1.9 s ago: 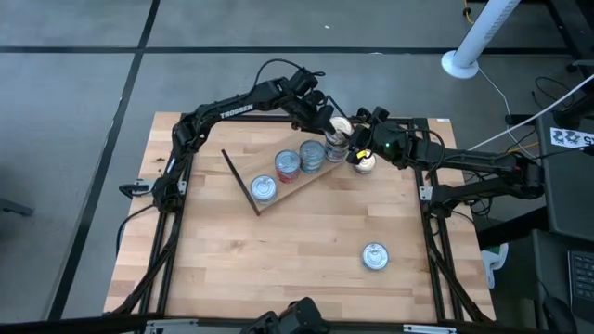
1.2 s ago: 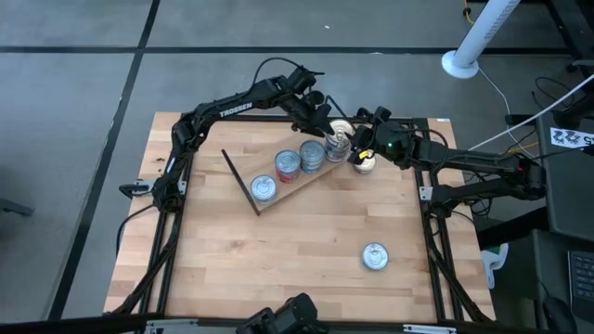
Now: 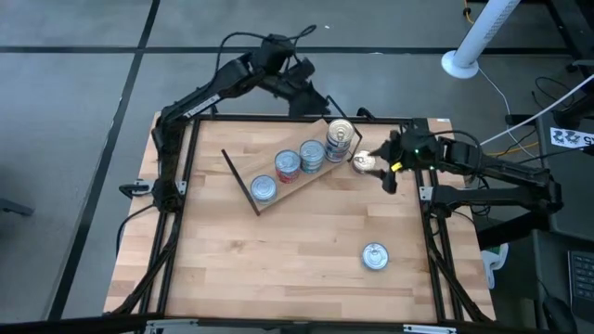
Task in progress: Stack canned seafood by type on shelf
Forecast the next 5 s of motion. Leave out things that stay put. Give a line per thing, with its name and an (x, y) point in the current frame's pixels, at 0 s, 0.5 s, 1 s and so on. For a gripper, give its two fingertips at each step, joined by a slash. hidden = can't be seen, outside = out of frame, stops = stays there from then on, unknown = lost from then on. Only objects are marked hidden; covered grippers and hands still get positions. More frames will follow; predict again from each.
robot's left gripper: (329, 105)/(330, 113) (328, 163)/(324, 176) (331, 191)/(327, 209) (327, 209)/(324, 226) (325, 218)/(322, 235) (309, 226)/(307, 242) (307, 226)/(304, 242) (307, 226)/(304, 242) (303, 225)/(301, 242) (292, 226)/(290, 242) (270, 212)/(269, 229)
robot's right gripper: (365, 170)/(368, 154) (372, 197)/(372, 184) (378, 217)/(377, 205) (381, 240)/(378, 225) (377, 247)/(374, 232) (376, 247)/(373, 233) (378, 249)/(374, 235) (380, 249)/(375, 235) (380, 247)/(377, 238) (379, 247)/(378, 245) (372, 248)/(372, 248)

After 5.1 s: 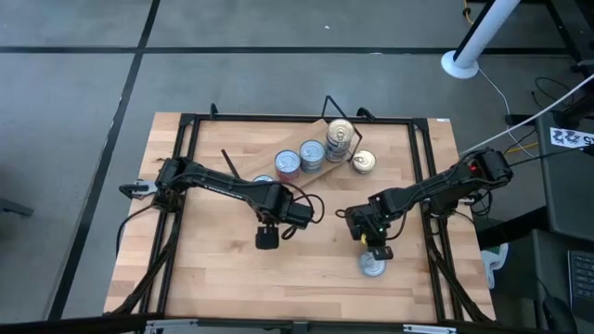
blue can with silver lid: (372, 263) (361, 257) (345, 239) (333, 221) (320, 199) (316, 165) (315, 149) stops
robot's right gripper: (370, 249)/(370, 249) (359, 245)/(359, 245) (345, 227)/(345, 227) (334, 209)/(334, 209) (325, 188)/(325, 188) (320, 154)/(320, 154) (320, 137)/(320, 137) stops

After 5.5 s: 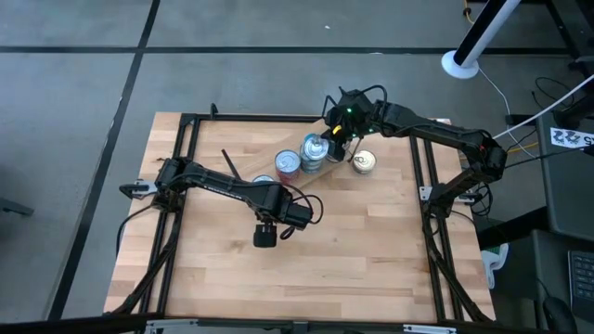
robot's left gripper: (267, 209)/(266, 226) (267, 209)/(266, 226) (268, 209)/(267, 226) (287, 214)/(286, 231) (310, 195)/(309, 211) (319, 182)/(317, 199) stops
robot's right gripper: (322, 136)/(322, 136) (321, 138)/(323, 133) (323, 133)/(324, 127) (354, 134)/(355, 127) (381, 150)/(382, 143) (377, 174)/(378, 168) (373, 174)/(373, 167) (374, 177)/(372, 167) (371, 181)/(369, 172) (376, 191)/(374, 183) (376, 189)/(373, 180)

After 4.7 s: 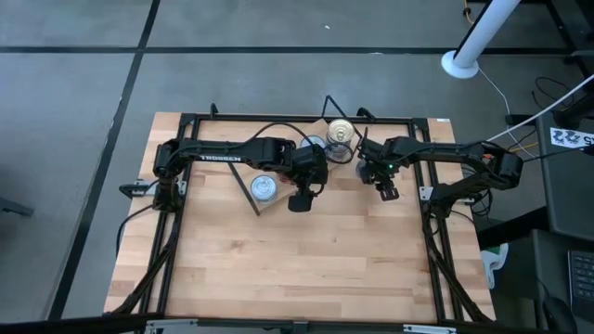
robot's right gripper: (377, 189)/(374, 180) (374, 189)/(372, 180) (384, 195)/(382, 187) (393, 187)/(391, 178) (390, 173)/(388, 164) (388, 164)/(385, 149) (375, 172)/(369, 154) (368, 177)/(361, 159) (368, 178)/(361, 160) (369, 179)/(361, 162) (371, 181)/(363, 166)

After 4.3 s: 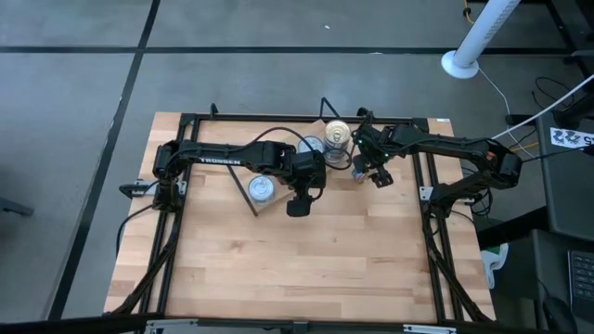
can with gold lid: (362, 172) (361, 173) (360, 174) (360, 182) (359, 195) (349, 188) (339, 172) (338, 142) (338, 125) stops
robot's left gripper: (315, 185)/(313, 202) (315, 188)/(313, 205) (315, 188)/(313, 205) (316, 188)/(314, 205) (320, 189)/(318, 206) (323, 180)/(321, 198) (330, 174)/(328, 193) (338, 145)/(338, 165) (336, 125)/(340, 142) (335, 121)/(340, 137) (336, 115)/(342, 131)
robot's right gripper: (368, 178)/(361, 161) (369, 180)/(361, 164) (369, 179)/(365, 169) (367, 185)/(365, 175) (363, 195)/(363, 187) (353, 198)/(354, 193) (343, 170)/(342, 162) (346, 130)/(348, 124) (341, 123)/(343, 121) stops

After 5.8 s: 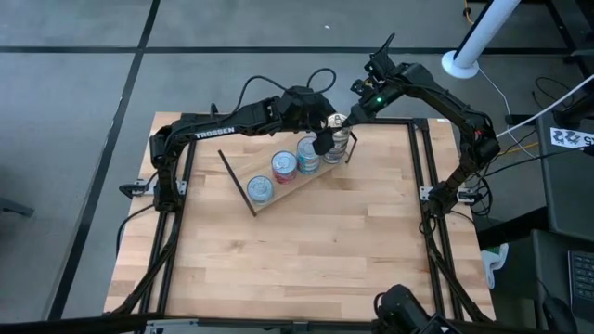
robot's left gripper: (335, 112)/(341, 128) (334, 111)/(340, 127) (302, 95)/(309, 111) (242, 110)/(248, 127) (241, 152)/(245, 167) (233, 153)/(239, 167) (224, 153)/(229, 167) stops
robot's right gripper: (342, 127)/(347, 123) (343, 125)/(349, 121) (361, 110)/(366, 104) (388, 116)/(388, 103) (380, 149)/(382, 135) (370, 169)/(375, 154) (377, 174)/(381, 160) (372, 175)/(376, 161) stops

